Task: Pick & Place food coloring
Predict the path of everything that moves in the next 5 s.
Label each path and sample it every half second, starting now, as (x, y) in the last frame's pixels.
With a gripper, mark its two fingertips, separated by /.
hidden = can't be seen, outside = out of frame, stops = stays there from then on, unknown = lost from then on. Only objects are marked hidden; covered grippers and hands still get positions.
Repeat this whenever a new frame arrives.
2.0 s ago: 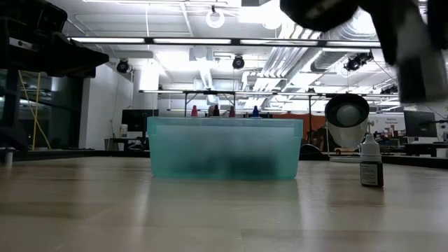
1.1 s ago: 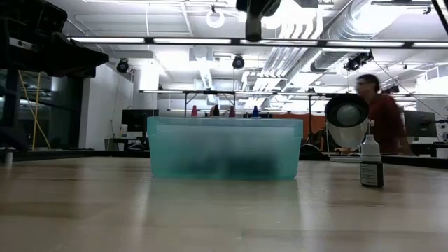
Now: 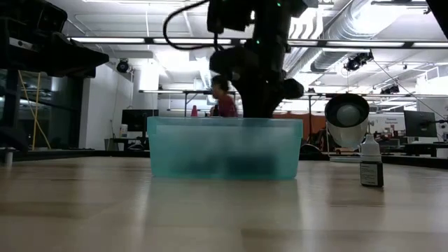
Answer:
small dark food coloring bottle with white cap: (255, 143) (255, 153) (252, 157) stops
robot's right gripper: (248, 132)/(252, 133) (251, 141)/(255, 141) (248, 144)/(253, 145) (246, 148)/(251, 148) (242, 152)/(247, 153) (238, 152)/(250, 153) (233, 119)/(246, 124) (252, 62)/(258, 72) (331, 27)/(325, 39) (405, 4)/(386, 18) outside

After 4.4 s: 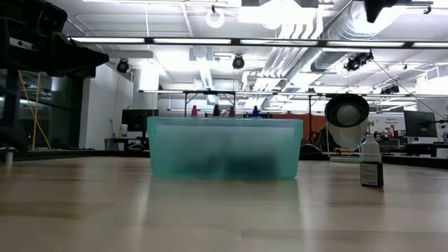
small red food coloring bottle: hidden hidden hidden hidden hidden hidden hidden hidden hidden (266, 20) (230, 70)
robot's right gripper: (389, 8)/(372, 21) outside outside outside outside outside outside outside outside (270, 5)/(263, 10) (230, 61)/(227, 64)

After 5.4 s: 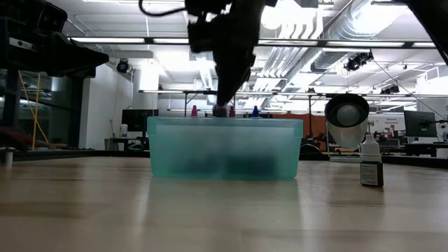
small red food coloring bottle: (221, 112) (215, 142) (212, 148) (209, 154) stops
tall bottle with black tip: (216, 139) (216, 139) (212, 139) (209, 139) stops
robot's right gripper: (219, 104)/(220, 106) (210, 131)/(213, 131) (199, 140)/(202, 140) (198, 142)/(200, 142) (201, 144)/(202, 144) (201, 144)/(202, 144) (201, 144)/(203, 144) (205, 123)/(207, 124) (209, 104)/(211, 106) (232, 69)/(231, 74) (304, 42)/(294, 50)

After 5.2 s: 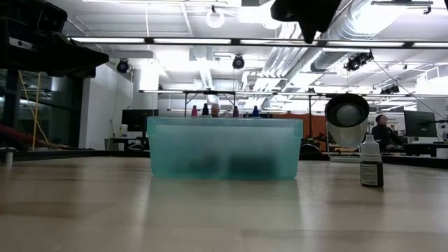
small dark food coloring bottle with white cap: (371, 162) (371, 162) (371, 162) (371, 162) (371, 162) (375, 162) (372, 148) (321, 68) (269, 35) (231, 94) (224, 137)
robot's right gripper: (322, 35)/(311, 43) (383, 70)/(364, 77) (407, 124)/(376, 124) (396, 154)/(355, 150) (383, 152)/(355, 150) (379, 151)/(366, 150) (373, 135)/(364, 136) (331, 26)/(325, 30) (268, 13)/(264, 17) (224, 90)/(224, 91) (216, 128)/(216, 129)

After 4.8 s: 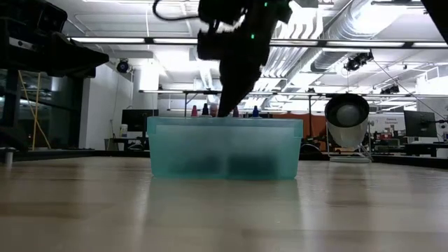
small dark food coloring bottle with white cap: (222, 127) (227, 153) (229, 157) stops
robot's right gripper: (219, 116)/(219, 117) (217, 141)/(217, 141) (220, 148)/(220, 148) (219, 134)/(219, 135) (237, 59)/(233, 70) (343, 59)/(326, 69) (363, 55)/(358, 57) (360, 30)/(360, 30) (357, 27)/(357, 27) (355, 29)/(355, 29) (357, 47)/(357, 47)

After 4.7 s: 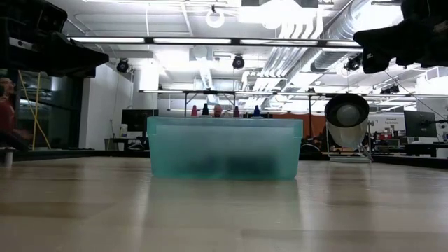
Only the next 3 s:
robot's right gripper: (355, 36)/(355, 36) (358, 55)/(358, 55) (363, 79)/(363, 79) (356, 86)/(356, 86) (349, 91)/(349, 91) stops

